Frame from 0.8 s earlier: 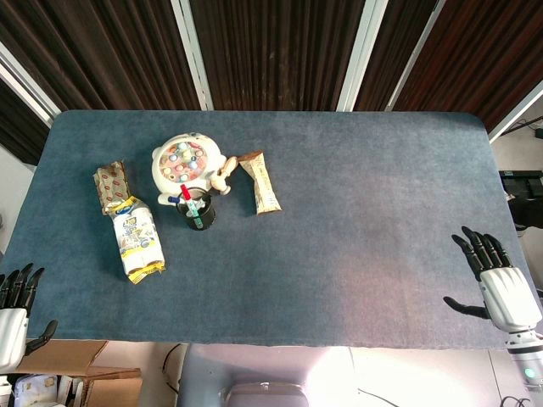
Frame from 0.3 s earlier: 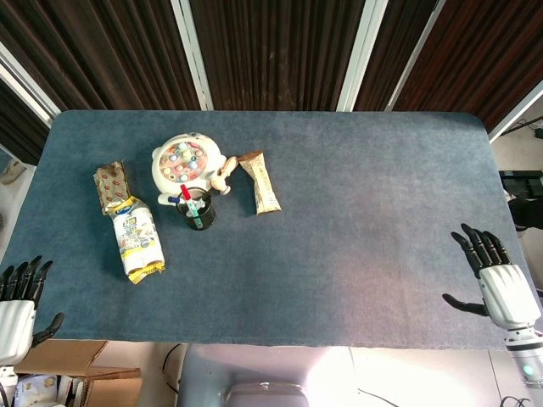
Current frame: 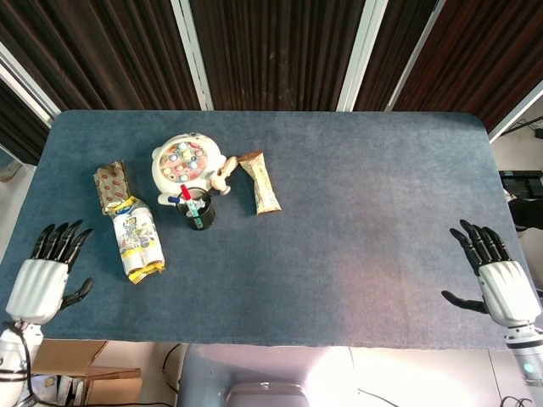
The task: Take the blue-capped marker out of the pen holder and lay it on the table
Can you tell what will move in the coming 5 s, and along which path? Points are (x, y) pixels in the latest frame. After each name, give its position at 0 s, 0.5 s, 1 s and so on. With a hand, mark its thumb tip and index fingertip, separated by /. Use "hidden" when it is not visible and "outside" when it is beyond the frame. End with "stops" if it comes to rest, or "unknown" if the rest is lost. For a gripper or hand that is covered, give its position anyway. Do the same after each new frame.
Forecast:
blue-capped white marker: (187, 202) (187, 202) (187, 202) (187, 201) (187, 201) (183, 199) (185, 197) (227, 207) (248, 228) (243, 246) (244, 246)
left robot hand: (91, 279)/(92, 230) (161, 222)/(169, 190) (181, 211)/(184, 186) (176, 205)/(177, 188) (176, 201)/(175, 190) (172, 199)/(171, 189) (174, 201)/(173, 191) (216, 213)/(217, 203) (248, 223)/(248, 197) (233, 227)/(230, 179) (144, 225)/(141, 172)
right robot hand: (442, 293)/(451, 229) (445, 293)/(455, 230) (450, 294)/(461, 231) (449, 295)/(460, 231) (451, 295)/(461, 232) (452, 296)/(463, 233) (448, 295)/(457, 232) (448, 295)/(457, 232) (450, 295)/(460, 232) stops

